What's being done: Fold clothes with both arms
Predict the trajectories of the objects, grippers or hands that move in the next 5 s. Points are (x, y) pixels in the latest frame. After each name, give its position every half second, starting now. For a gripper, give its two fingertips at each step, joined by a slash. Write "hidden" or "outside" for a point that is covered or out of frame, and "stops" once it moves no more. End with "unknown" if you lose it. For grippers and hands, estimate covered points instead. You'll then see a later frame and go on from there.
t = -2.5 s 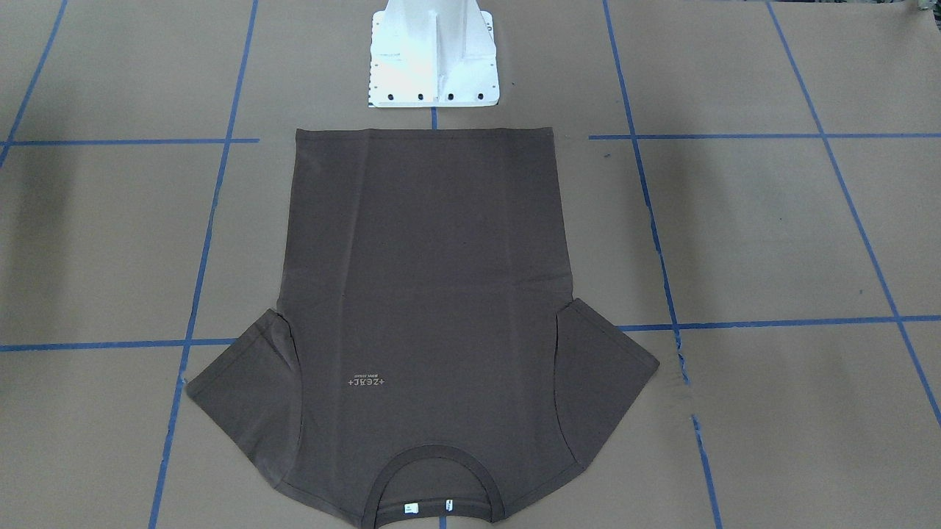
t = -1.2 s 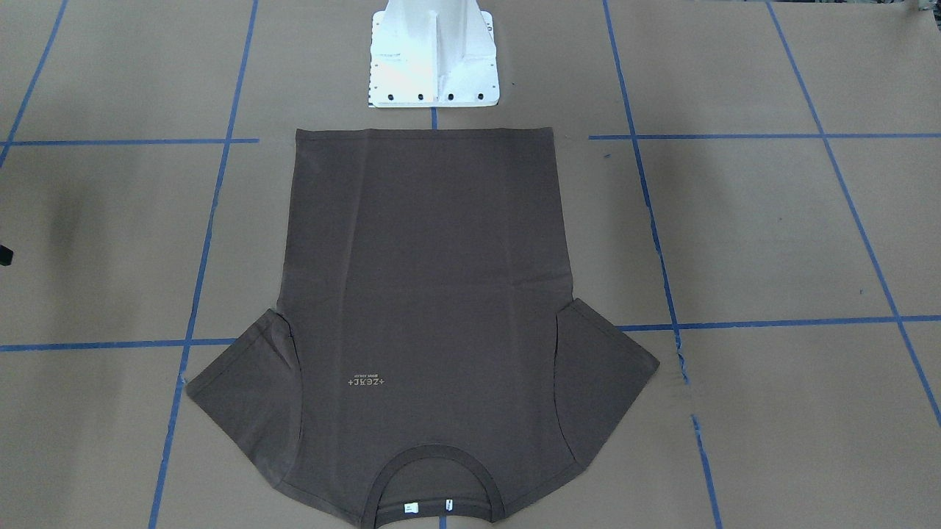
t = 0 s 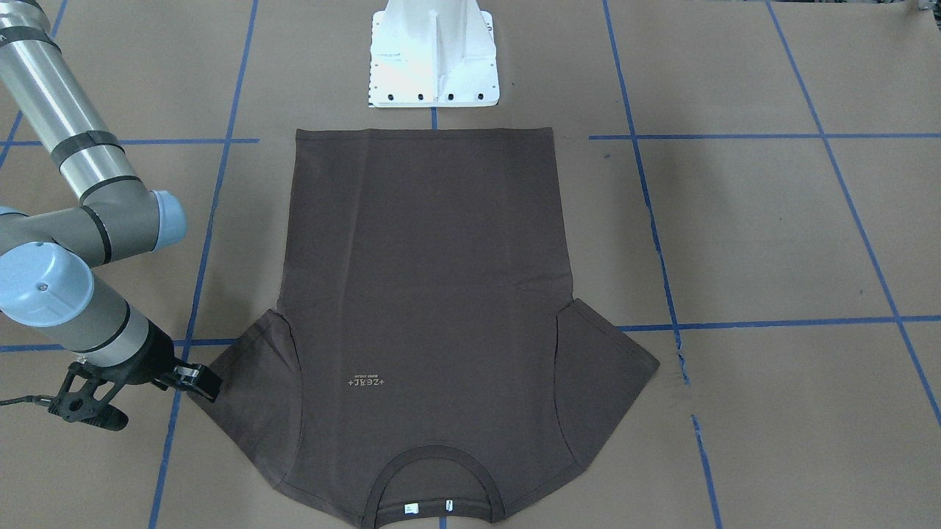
robot's left gripper: outside outside outside outside outside outside (932, 249)/(878, 231) (762, 315)/(711, 312) (698, 360)/(655, 363) (672, 362)/(642, 364) (668, 370)/(644, 372)
robot's right gripper: (214, 396)/(171, 386) (206, 393)/(177, 385) (199, 391)/(199, 391) (254, 397)/(254, 396) (306, 405)/(306, 405) (324, 421)/(302, 413) (332, 373)/(280, 360) (301, 319)/(252, 310) (290, 302)/(242, 296) stops

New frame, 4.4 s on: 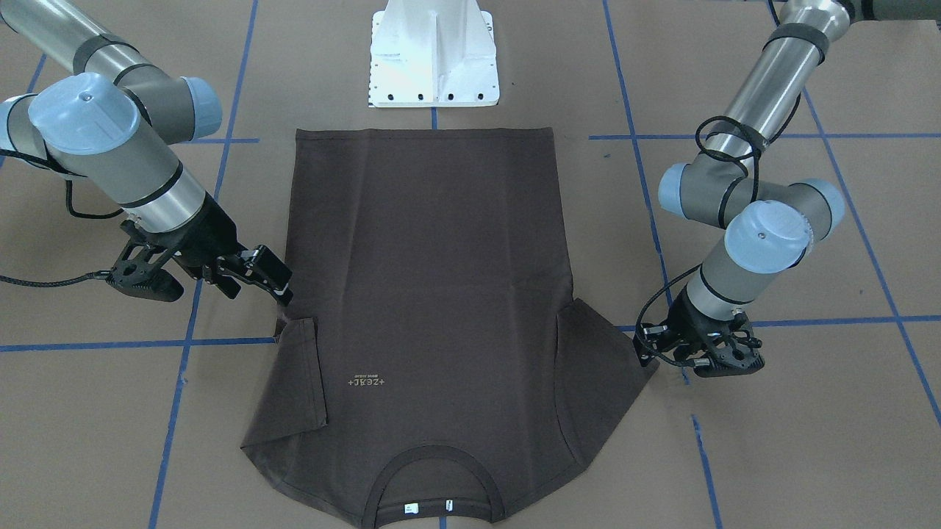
robot's left gripper: (675, 360)/(642, 362) (670, 369)/(643, 371) (656, 373)/(649, 374) (640, 378)/(639, 378) (654, 375)/(642, 377) (667, 370)/(640, 374) (663, 368)/(637, 372) (645, 369)/(639, 370) (611, 365)/(610, 365) (560, 361)/(559, 361) (544, 369)/(543, 369)

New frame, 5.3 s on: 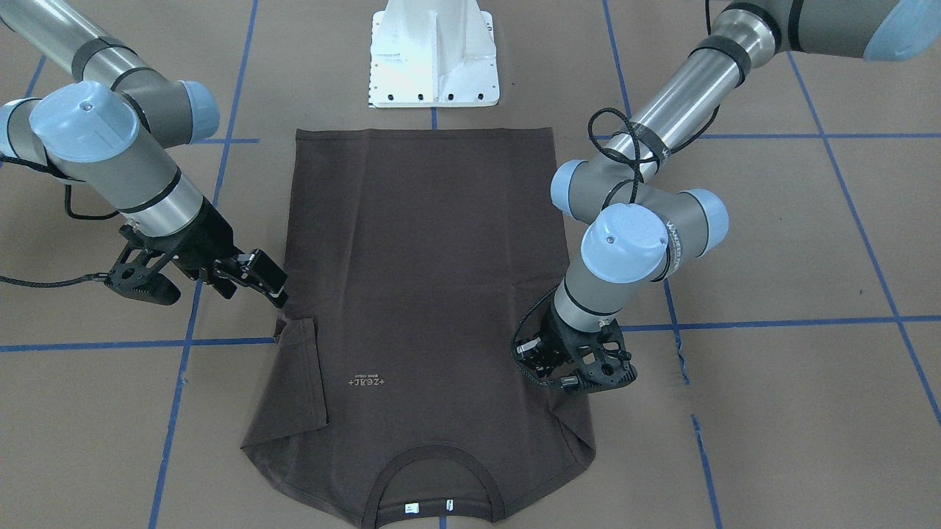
robot's left gripper: (542, 373)/(541, 373) (559, 368)/(525, 373) (582, 315)/(547, 317) (588, 292)/(553, 293) (589, 291)/(553, 292) (590, 292)/(554, 293) (592, 291)/(555, 292) (584, 242)/(550, 242) (568, 154)/(539, 157) (560, 138)/(532, 144) (557, 135)/(532, 140)
robot's right gripper: (283, 304)/(235, 295) (296, 294)/(250, 285) (330, 211)/(289, 202) (325, 145)/(288, 132) (315, 134)/(286, 119) (312, 138)/(289, 126) (303, 133)/(302, 133) (307, 124)/(306, 123) stops

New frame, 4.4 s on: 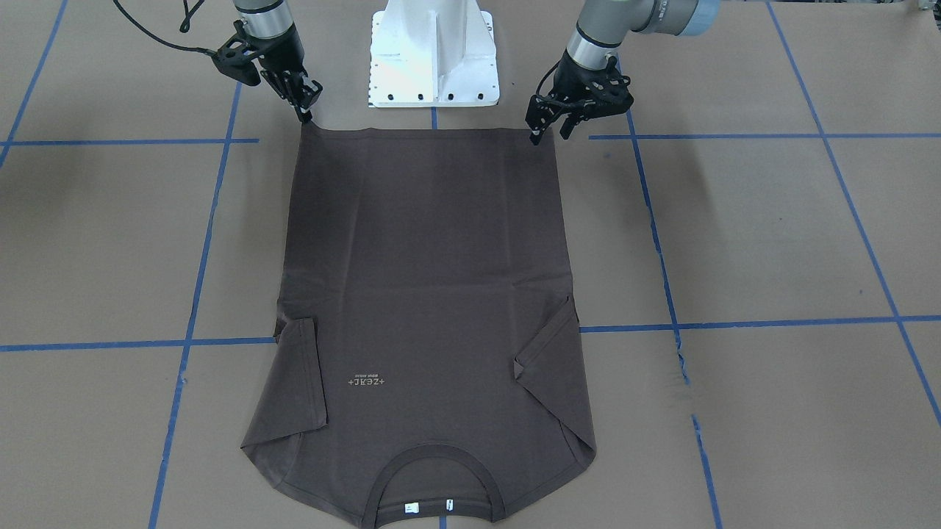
dark brown T-shirt: (425, 331) (425, 331) (425, 331) (425, 329) (425, 328) (426, 324) (428, 315) (430, 305) (433, 324) (435, 347) (436, 350)
robot's left gripper: (561, 140)/(533, 145) (559, 136)/(532, 141) (553, 132)/(532, 136) (552, 131)/(535, 135) (542, 128)/(542, 128) (533, 95)/(533, 95) (528, 63)/(528, 63) (546, 162)/(546, 162) (595, 278)/(594, 278) (604, 335)/(604, 335) (604, 359)/(604, 359)
robot's right gripper: (308, 122)/(308, 121) (309, 122)/(308, 121) (308, 122)/(308, 122) (308, 123)/(308, 122) (308, 123)/(308, 122) (302, 107)/(302, 107) (287, 92)/(287, 92) (290, 171)/(290, 171) (282, 296)/(282, 296) (287, 363)/(286, 363) (277, 394)/(277, 393)

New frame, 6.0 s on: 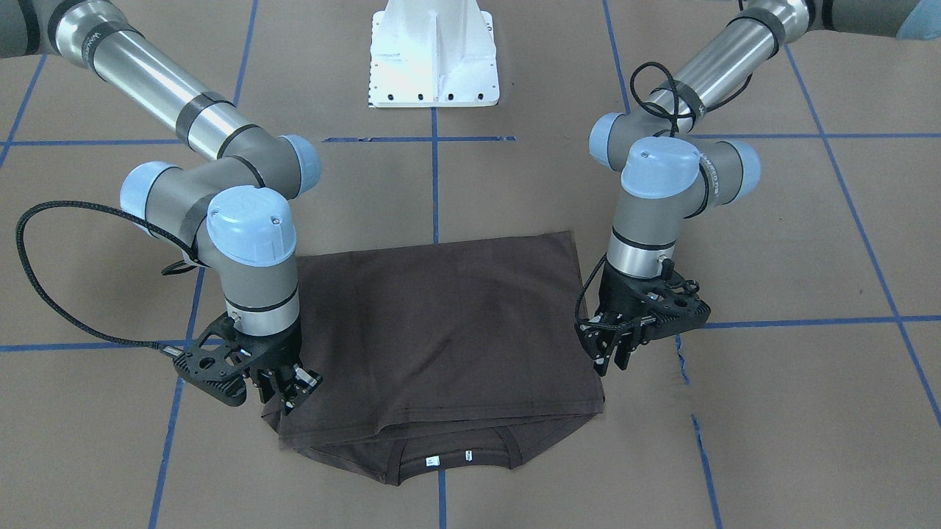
dark brown T-shirt: (437, 353) (437, 353) (437, 353) (437, 353) (437, 353) (437, 353) (437, 352) (413, 305) (388, 252) (372, 208) (362, 182)
robot's left gripper: (619, 368)/(601, 373) (621, 370)/(601, 375) (622, 354)/(602, 358) (623, 350)/(603, 354) (623, 350)/(603, 354) (623, 350)/(603, 354) (623, 349)/(604, 353) (622, 347)/(604, 350) (614, 340)/(596, 343) (587, 281)/(567, 283) (543, 191)/(521, 194)
robot's right gripper: (286, 410)/(272, 402) (297, 387)/(278, 377) (299, 295)/(283, 285) (299, 272)/(284, 261) (298, 270)/(283, 259) (297, 269)/(283, 259) (294, 263)/(293, 262) (303, 195)/(303, 194) (307, 66)/(307, 66) (315, 53)/(295, 45) (306, 114)/(275, 96)

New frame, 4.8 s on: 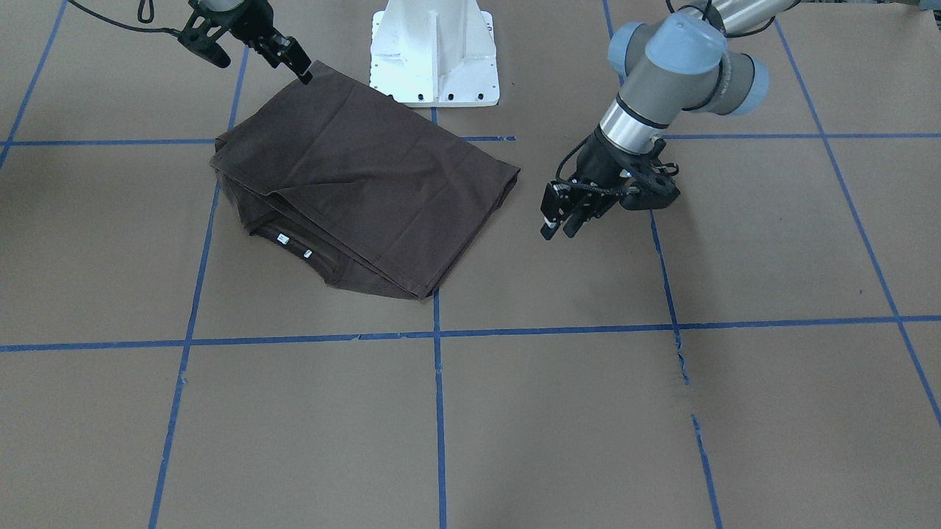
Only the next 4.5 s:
dark brown T-shirt: (362, 182) (362, 182) (362, 182) (362, 182) (362, 182) (371, 188) (400, 219) (430, 264) (459, 306) (459, 306)
robot's left gripper: (560, 224)/(539, 226) (528, 171)/(507, 175) (522, 170)/(501, 174) (516, 171)/(498, 176) (515, 182)/(511, 183) (522, 191)/(521, 191) (560, 268)/(559, 268) (569, 394)/(568, 394) (586, 437)/(576, 441) (602, 382)/(580, 386)
robot's right gripper: (307, 90)/(279, 75) (304, 131)/(273, 112) (302, 134)/(272, 115) (301, 134)/(271, 115) (301, 133)/(271, 114) (302, 133)/(272, 115) (315, 133)/(285, 116) (326, 136)/(296, 122) (342, 150)/(313, 136) (373, 175)/(342, 158)

